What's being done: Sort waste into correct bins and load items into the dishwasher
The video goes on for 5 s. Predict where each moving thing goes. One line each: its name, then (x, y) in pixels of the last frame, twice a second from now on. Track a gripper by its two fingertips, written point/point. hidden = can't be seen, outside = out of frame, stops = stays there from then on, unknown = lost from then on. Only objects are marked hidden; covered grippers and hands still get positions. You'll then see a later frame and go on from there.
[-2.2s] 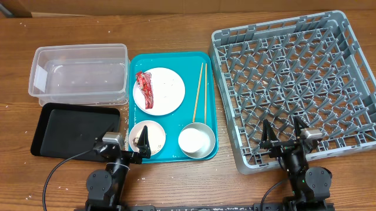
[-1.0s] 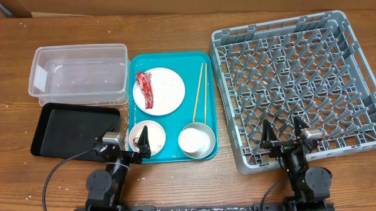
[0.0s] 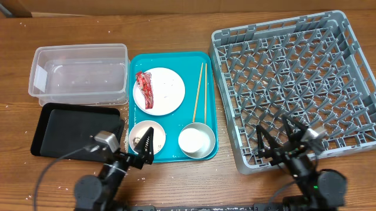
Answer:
white cup: (191, 140) (191, 140) (190, 140) (190, 140) (191, 127) (199, 103) (200, 100) (200, 101) (200, 95) (247, 111) (276, 125)
robot's left gripper: (124, 121)/(151, 128) (127, 99)/(157, 97) (181, 135)/(199, 138) (180, 130)/(197, 131) (182, 138)/(183, 138) (186, 97)/(186, 97) (189, 97)/(189, 96) (190, 92)/(190, 92) (190, 87)/(190, 87) (157, 98)/(175, 93) (152, 100)/(171, 94)
robot's right gripper: (259, 125)/(284, 114) (259, 94)/(287, 98) (254, 94)/(281, 100) (254, 95)/(281, 101) (254, 97)/(281, 103) (230, 97)/(247, 89) (211, 105)/(212, 93) (209, 112)/(210, 93) (207, 114)/(207, 99) (252, 106)/(267, 106) (267, 126)/(287, 132)

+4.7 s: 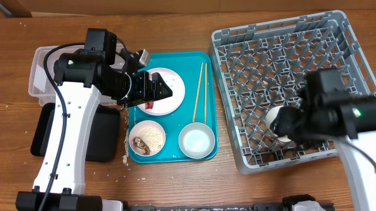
white cup: (279, 123) (274, 126) (271, 129) stops
small pink bowl: (147, 138) (147, 138) (147, 138) (146, 136) (137, 132) (116, 124) (94, 116) (113, 120) (149, 134) (156, 132) (153, 132)
brown food scrap: (141, 145) hidden hidden hidden (134, 138) (113, 134) (93, 131) (92, 131) (92, 131) (92, 131) hidden
pile of white rice: (150, 139) (150, 139) (150, 139) (150, 138) (143, 135) (126, 131) (110, 126) (105, 124) stops
robot's left gripper: (152, 99)/(172, 93) (153, 101)/(171, 95) (179, 136)/(195, 138) (155, 133)/(164, 130) (148, 116)/(148, 116) (98, 97)/(98, 96) (91, 101)/(91, 101) (106, 112)/(106, 112) (165, 130)/(165, 130) (157, 127)/(175, 124) (155, 88)/(175, 82)
robot's right gripper: (274, 129)/(294, 136) (257, 121)/(286, 130) (253, 85)/(282, 95) (253, 86)/(282, 96) (253, 87)/(282, 97) (254, 88)/(282, 98) (253, 90)/(283, 100) (253, 91)/(283, 101) (253, 88)/(283, 99) (252, 88)/(281, 99) (247, 90)/(277, 99)

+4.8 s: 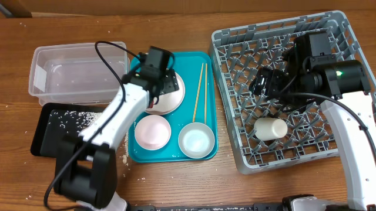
red wrapper: (145, 89) (144, 90) (144, 90) (144, 91) (140, 90) (95, 82) hidden hidden (112, 79) stops
robot's left gripper: (151, 87)/(172, 81) (168, 90)/(168, 90) (100, 65)/(113, 57) (145, 88)/(160, 87) (146, 84)/(146, 84) (100, 82)/(111, 76) (104, 104)/(143, 97) (116, 95)/(155, 91) (98, 95)/(136, 103) (121, 121)/(152, 133) (128, 125)/(157, 136)
robot's right gripper: (251, 89)/(280, 100) (237, 95)/(267, 102) stops

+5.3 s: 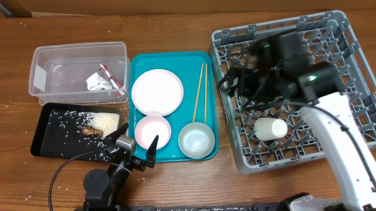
small pink bowl: (153, 132) (153, 132) (164, 118) (207, 77) (300, 56) (286, 68) (295, 65) (277, 82) (266, 92) (264, 92) hidden
pale grey bowl: (197, 141) (197, 141) (197, 141) (197, 141) (197, 141) (197, 141) (197, 141) (197, 141) (196, 141) (193, 131) (246, 68)
robot's right gripper: (219, 88)/(241, 92) (161, 139)/(179, 128) (171, 128)/(172, 128) (240, 73)/(240, 73) (322, 68)/(322, 68) (291, 76)/(291, 76) (304, 72)/(304, 72) (276, 88)/(285, 87) (198, 123)/(211, 115) (204, 131)/(204, 131) (279, 62)/(279, 62)

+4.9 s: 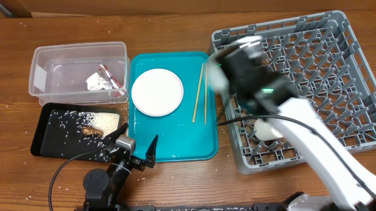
pale grey bowl: (224, 72) (329, 61) (336, 71) (323, 70) (312, 74) (304, 82) (300, 84) stops
pale pink plate: (157, 93) (157, 93) (157, 93) (157, 93) (157, 93) (157, 93) (157, 93) (159, 101) (214, 54) (289, 33) (296, 36)
robot's right gripper: (247, 74)/(247, 74) (355, 79)/(355, 79) (322, 76)/(322, 76) (347, 82)/(347, 82) (320, 83)/(325, 83) (276, 77)/(289, 75) (184, 84)/(200, 83) (185, 103)/(186, 103) (244, 58)/(244, 58) (327, 46)/(327, 46) (292, 47)/(303, 48)

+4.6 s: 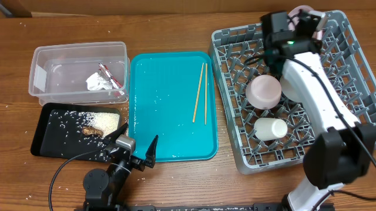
pale pink plate: (304, 30) (293, 37) (283, 43) (280, 45) stops
wooden chopstick: (198, 93) (198, 93) (198, 93) (198, 93) (198, 93) (198, 93) (198, 93) (196, 92) (195, 92) (205, 80) (228, 66)
robot's right gripper: (317, 49)/(317, 49) (280, 48)/(295, 49) (193, 91)/(227, 77) (298, 75)/(341, 78) (281, 114)/(313, 117) (256, 67)/(289, 67) (173, 99)/(199, 92) (186, 89)/(202, 89) (192, 103)/(193, 103) (207, 76)/(207, 76) (229, 86)/(239, 83)

